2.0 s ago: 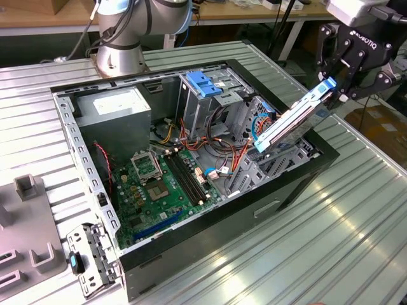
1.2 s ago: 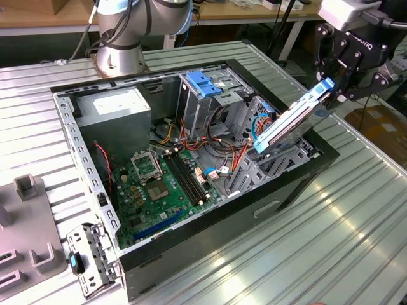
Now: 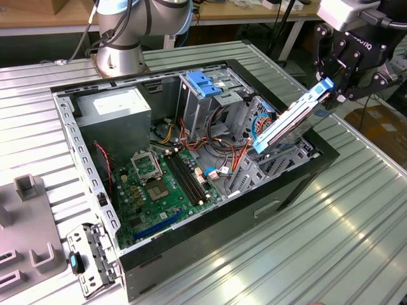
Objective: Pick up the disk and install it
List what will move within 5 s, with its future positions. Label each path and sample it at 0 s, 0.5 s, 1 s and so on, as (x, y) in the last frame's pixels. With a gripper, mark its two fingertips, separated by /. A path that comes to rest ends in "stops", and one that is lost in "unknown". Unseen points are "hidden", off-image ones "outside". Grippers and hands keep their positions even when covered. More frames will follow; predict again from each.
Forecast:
gripper: (320, 93)/(330, 104) (318, 93)/(329, 104) (319, 92)/(330, 103) (320, 91)/(331, 102) (322, 89)/(333, 100) (319, 90)/(330, 101) (320, 88)/(331, 100) (319, 88)/(330, 99) (318, 87)/(330, 98) stops

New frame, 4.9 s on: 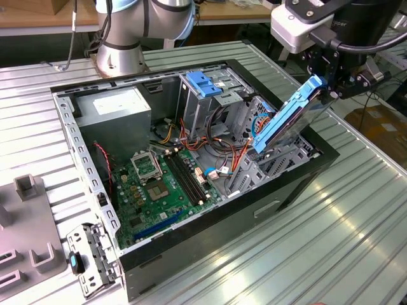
gripper: (318, 84)/(330, 96) (316, 85)/(328, 97) (316, 85)/(327, 97) (314, 84)/(326, 97) (315, 82)/(327, 94) (312, 82)/(325, 94) (310, 77)/(323, 89) stops

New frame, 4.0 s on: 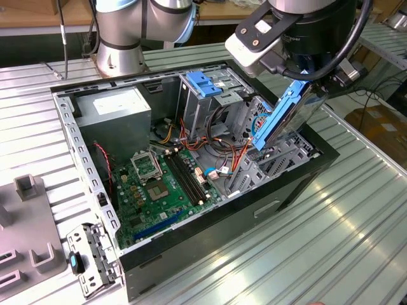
hard disk in blue caddy: (288, 112) (288, 113) (287, 113) (287, 113) (287, 114) (286, 116) (285, 118) (284, 119) (283, 120) stops
gripper: (313, 76)/(325, 88) (311, 78)/(323, 89) (311, 77)/(323, 89) (311, 78)/(323, 89) (310, 78)/(322, 90) (309, 80)/(321, 91) (308, 83)/(320, 94) (308, 85)/(320, 97) (307, 87)/(319, 98) (305, 90)/(317, 101) (303, 91)/(315, 102)

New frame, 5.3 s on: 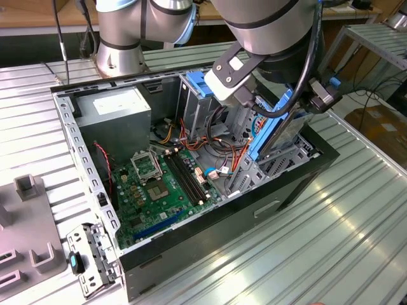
hard disk in blue caddy: (280, 123) (274, 137) (268, 150) (262, 164) stops
gripper: (302, 91)/(314, 102) (301, 93)/(313, 104) (301, 93)/(313, 104) (298, 94)/(313, 108) (295, 104)/(304, 112) (292, 114)/(292, 115) (285, 121)/(285, 121) (281, 125)/(281, 126) (281, 125)/(281, 126) (277, 127)/(278, 127) (275, 127)/(276, 127)

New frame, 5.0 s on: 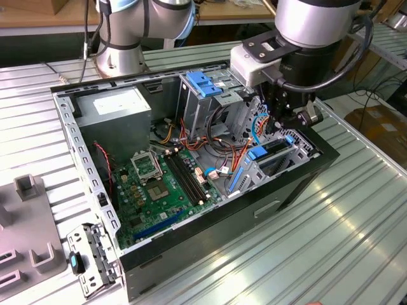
gripper: (275, 127)/(276, 127) (279, 125)/(279, 125) (277, 125)/(277, 125) (277, 124)/(277, 125) (277, 124)/(277, 125) (277, 124)/(277, 125) (282, 123)/(282, 123) (291, 120)/(291, 120) (295, 117)/(296, 117) (299, 115)/(300, 116) (300, 115)/(300, 115)

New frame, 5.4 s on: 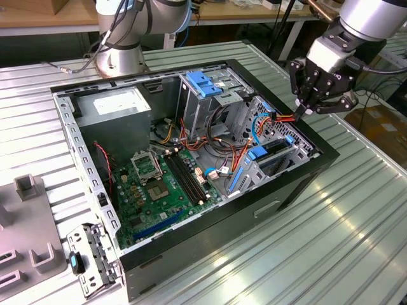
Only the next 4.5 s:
gripper: (299, 115)/(299, 115) (297, 114)/(298, 114) (296, 114)/(296, 114) (295, 114)/(295, 114) (297, 113)/(297, 113) (299, 111)/(300, 111) (299, 110)/(299, 110) (297, 109)/(300, 111) (296, 108)/(303, 111) (293, 108)/(305, 113)

